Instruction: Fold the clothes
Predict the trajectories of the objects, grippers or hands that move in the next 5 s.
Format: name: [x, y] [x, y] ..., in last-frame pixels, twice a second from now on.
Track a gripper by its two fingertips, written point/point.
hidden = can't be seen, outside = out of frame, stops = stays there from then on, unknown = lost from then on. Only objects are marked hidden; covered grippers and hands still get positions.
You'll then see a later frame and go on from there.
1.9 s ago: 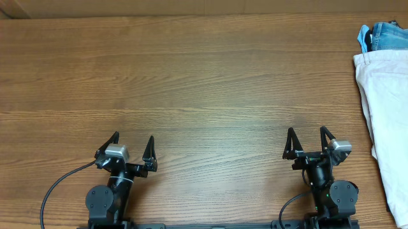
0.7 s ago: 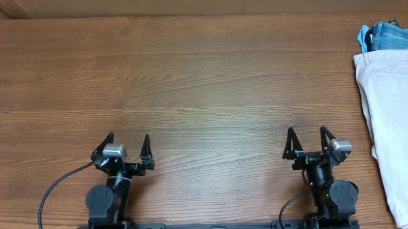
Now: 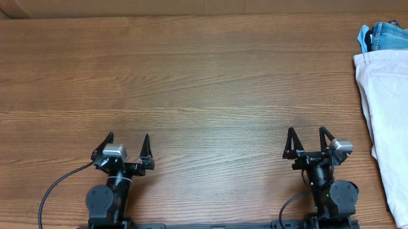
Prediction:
beige shorts: [393, 124] [393, 124] [393, 124] [393, 124] [393, 124] [393, 124] [393, 124] [393, 124] [393, 124] [393, 123] [391, 114]
robot's right gripper: [291, 129]/[320, 128] [283, 132]/[309, 128] [281, 134]/[308, 123] [301, 108]/[337, 104] [330, 60]/[369, 66] [337, 53]/[374, 54] [348, 71]/[379, 66] [356, 84]/[386, 79] [361, 84]/[385, 81] [380, 78]/[381, 78] [384, 66]/[385, 66]

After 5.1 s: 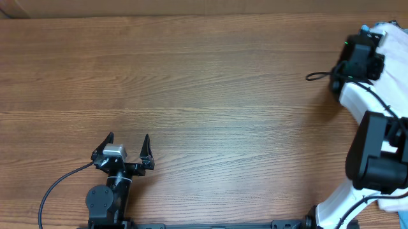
beige shorts: [390, 111] [363, 102] [314, 108] [266, 115] [217, 122] [217, 122] [217, 122] [218, 119] [219, 117] [221, 114] [221, 113]
robot's right gripper: [379, 58]/[381, 59] [309, 58]/[310, 58] [208, 78]/[209, 78] [168, 102]/[181, 101] [214, 65]/[236, 67] [256, 107]/[268, 111] [279, 126]/[281, 128] [273, 127]/[274, 128] [273, 113]/[275, 114] [276, 91]/[278, 93] [287, 71]/[290, 73]

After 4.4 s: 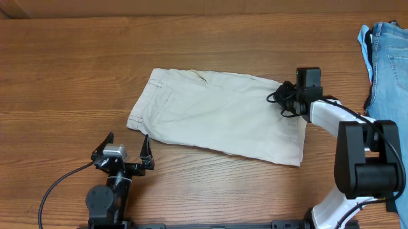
beige shorts: [221, 114] [221, 114] [221, 113] [221, 112] [221, 112] [221, 112] [221, 112] [221, 112] [220, 112] [217, 113] [210, 115]
robot's left gripper: [114, 134]/[147, 135] [114, 134]/[147, 135] [114, 134]/[147, 135] [114, 132]/[147, 134] [126, 130]/[159, 139] [137, 126]/[166, 128] [138, 131]/[164, 122] [131, 135]/[154, 122] [136, 135]/[152, 126] [143, 129]/[144, 129] [124, 130]/[124, 130]
robot's right gripper: [278, 94]/[280, 96] [280, 81]/[283, 83] [298, 37]/[323, 56] [306, 56]/[334, 79] [314, 64]/[344, 87] [316, 65]/[347, 87] [314, 70]/[344, 92] [308, 76]/[336, 98] [305, 83]/[332, 105] [297, 95]/[322, 116] [289, 99]/[311, 119]

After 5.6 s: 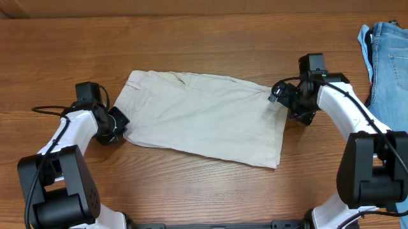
beige shorts: [202, 116] [202, 116] [202, 116] [203, 108] [205, 97] [203, 98] [202, 99] [201, 99] [201, 99] [201, 99] [198, 100]
robot's left gripper: [123, 130]/[124, 130] [123, 130]/[124, 130] [123, 131]/[124, 130] [128, 131]/[128, 131] [139, 127]/[139, 126] [127, 138]/[134, 131] [107, 114]/[125, 103] [133, 96]/[136, 95] [155, 102]/[155, 102] [154, 104]/[155, 104] [145, 107]/[147, 106]
robot's right gripper: [271, 100]/[295, 116] [270, 100]/[294, 112] [271, 103]/[284, 108] [273, 89]/[273, 89] [271, 71]/[272, 71] [277, 49]/[300, 64] [279, 52]/[305, 67] [261, 87]/[269, 90] [253, 108]/[254, 109] [259, 116]/[259, 116] [261, 113]/[261, 113]

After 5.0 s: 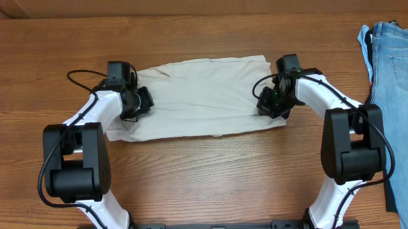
beige shorts: [198, 100] [193, 101] [193, 101] [193, 101] [193, 101] [194, 101] [176, 103] [153, 101] [167, 99] [189, 97] [204, 93]
robot's left gripper: [145, 107]/[147, 106] [106, 109]/[128, 97] [78, 117]/[103, 99] [96, 116]/[118, 102] [102, 113]/[122, 102] [122, 109]/[123, 108] [106, 119]/[107, 118] [75, 88]/[75, 88] [131, 64]/[132, 64] [177, 68]/[177, 68] [197, 59]/[198, 59]
robot's right gripper: [261, 113]/[261, 113] [267, 102]/[274, 106] [268, 91]/[294, 102] [267, 93]/[294, 102] [267, 92]/[294, 101] [267, 91]/[293, 100] [267, 91]/[293, 100] [264, 86]/[290, 95] [254, 89]/[279, 98] [251, 95]/[275, 103] [251, 95]/[275, 104]

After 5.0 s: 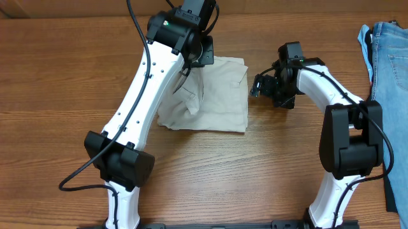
beige shorts: [204, 93] [205, 92] [218, 92] [222, 90] [222, 90] [221, 90] [221, 90] [221, 90] [226, 94] [233, 100] [233, 100]
robot's left gripper: [197, 59]/[198, 59] [210, 64]/[211, 64] [229, 67]/[231, 67] [241, 72]/[244, 72] [239, 75]/[260, 75] [161, 58]/[190, 47] [111, 73]/[138, 55] stops
robot's right gripper: [251, 95]/[275, 104] [251, 95]/[275, 104] [251, 95]/[275, 105] [252, 96]/[275, 105] [262, 101]/[287, 112] [280, 84]/[306, 99] [247, 101]/[274, 110] [248, 107]/[261, 112] [262, 117]/[263, 117] [274, 132]/[284, 135] [265, 86]/[274, 89]

